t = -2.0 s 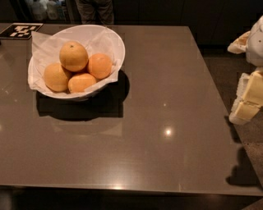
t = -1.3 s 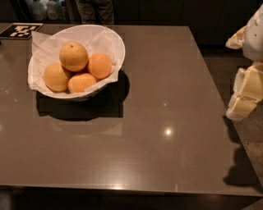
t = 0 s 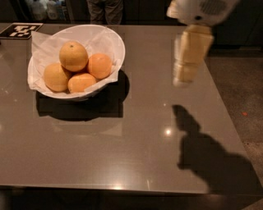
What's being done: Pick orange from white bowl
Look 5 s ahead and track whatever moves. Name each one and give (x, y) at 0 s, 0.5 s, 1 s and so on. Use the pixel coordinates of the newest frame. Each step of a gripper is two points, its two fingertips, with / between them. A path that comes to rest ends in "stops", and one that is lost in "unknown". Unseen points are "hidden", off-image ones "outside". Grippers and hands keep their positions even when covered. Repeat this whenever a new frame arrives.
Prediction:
robot gripper: (181, 84)/(169, 14) (142, 64)/(130, 1) (112, 52)/(103, 0) (100, 54)/(92, 1) (91, 57)/(85, 5) (86, 57)/(81, 9) (81, 57)/(77, 12) (77, 63)/(74, 18) (77, 69)/(74, 24) (81, 74)/(78, 31) (82, 73)/(80, 37)

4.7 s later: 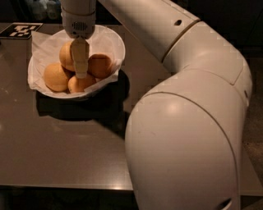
large orange: (74, 56) (74, 56) (73, 56) (72, 56) (69, 55) (71, 56) (81, 65) (90, 74) (93, 74) stops
robot gripper: (81, 76)/(79, 34) (83, 72)/(81, 38) (82, 69)/(80, 42) (80, 68)/(79, 46) (76, 66)/(76, 45) (78, 67)/(78, 44) (76, 58)/(76, 44) (72, 48)/(73, 43) (68, 46)/(69, 41) (69, 46)/(70, 41) (73, 54)/(73, 39)

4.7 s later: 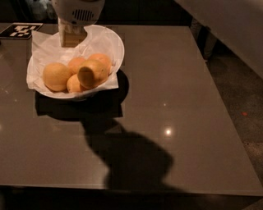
robot gripper: (69, 46)/(70, 41) (75, 58)/(75, 38) (81, 71)/(80, 35) (86, 79)/(84, 34) (85, 80)/(85, 35) (84, 82)/(86, 36) (83, 81)/(86, 37) (82, 80)/(87, 38) (82, 80)/(88, 38) (82, 82)/(90, 42) (84, 84)/(94, 48)

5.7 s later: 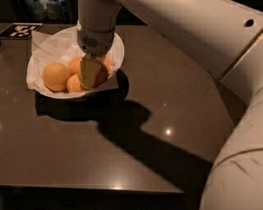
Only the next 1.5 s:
large orange: (93, 74) (93, 74) (89, 69) (84, 62)
robot gripper: (87, 87)/(98, 59) (87, 87)/(97, 61) (85, 84)/(92, 57) (82, 79)/(87, 49)

